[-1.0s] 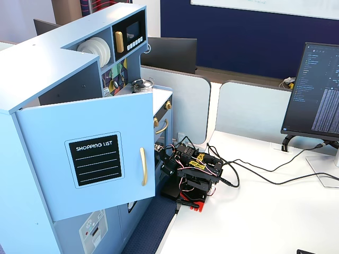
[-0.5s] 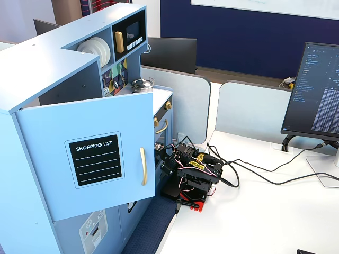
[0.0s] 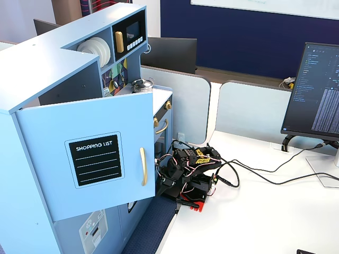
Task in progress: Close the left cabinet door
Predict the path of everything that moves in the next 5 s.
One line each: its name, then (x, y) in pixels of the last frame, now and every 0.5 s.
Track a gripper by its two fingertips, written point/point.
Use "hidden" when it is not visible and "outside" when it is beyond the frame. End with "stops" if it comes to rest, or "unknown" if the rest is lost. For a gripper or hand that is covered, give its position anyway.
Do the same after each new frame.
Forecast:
light blue cabinet door with shopping list: (94, 156) (94, 156) (94, 156) (94, 156) (91, 150) (86, 145) (79, 140) (72, 138) stops
black robot gripper: (154, 194)/(157, 196) (164, 203)/(170, 205) (175, 211)/(183, 213) (160, 216)/(168, 220) (137, 208)/(145, 213) (123, 191)/(127, 197) (111, 173)/(114, 179) (102, 165)/(103, 170) (104, 165)/(105, 170) (120, 165)/(120, 170) (138, 165)/(137, 169)

